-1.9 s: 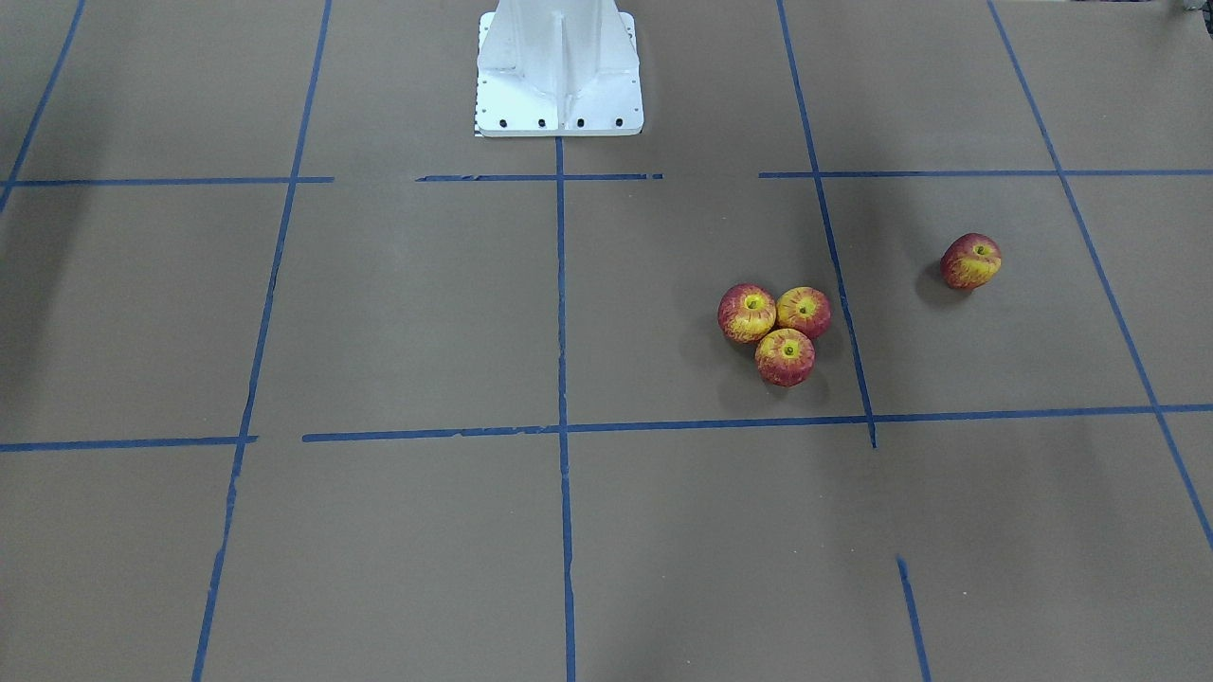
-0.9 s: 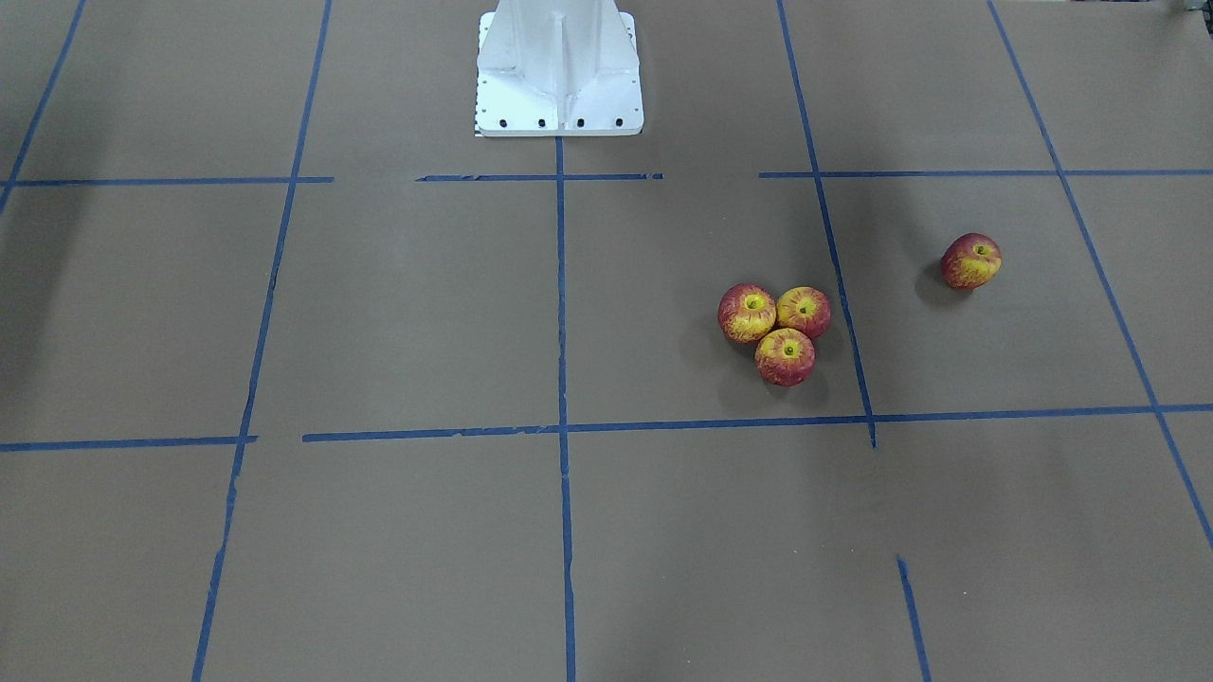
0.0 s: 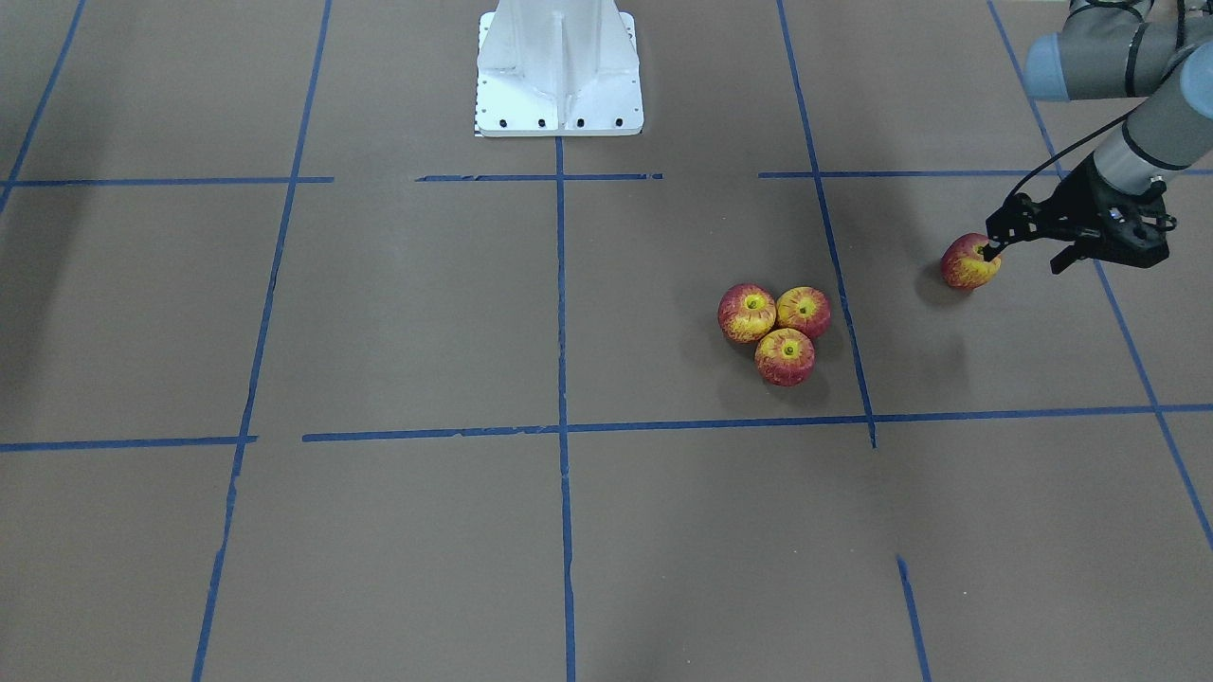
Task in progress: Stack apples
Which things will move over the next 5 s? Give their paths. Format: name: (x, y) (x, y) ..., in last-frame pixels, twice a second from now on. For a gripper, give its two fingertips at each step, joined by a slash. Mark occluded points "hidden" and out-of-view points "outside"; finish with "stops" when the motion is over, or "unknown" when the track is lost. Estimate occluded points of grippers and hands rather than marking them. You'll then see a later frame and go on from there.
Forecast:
red-yellow apple: (970, 261) (970, 261) (970, 261) (970, 261) (961, 261) (898, 264) (837, 269) (793, 286) (787, 296) stops
robot's left gripper: (1053, 270)/(990, 258) (1020, 261)/(959, 252) (1011, 264)/(952, 255) (996, 273)/(939, 262) (976, 279)/(929, 269) (943, 257)/(898, 248) (831, 287)/(785, 284) (792, 299)/(745, 298) (801, 315)/(753, 315) stops

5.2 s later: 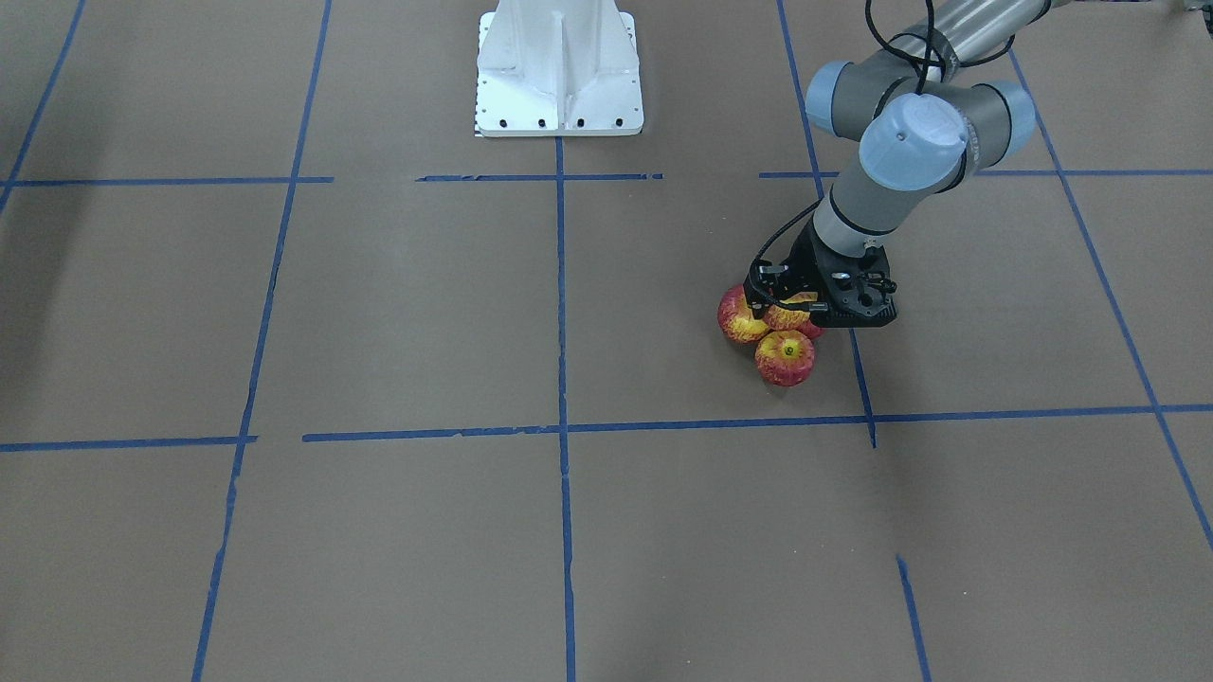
robot's left gripper: (804, 317)/(756, 317) (811, 316)/(752, 317) (825, 314)/(760, 315) (883, 287)/(810, 287) (1119, 262)/(1036, 250) outside outside outside outside outside outside

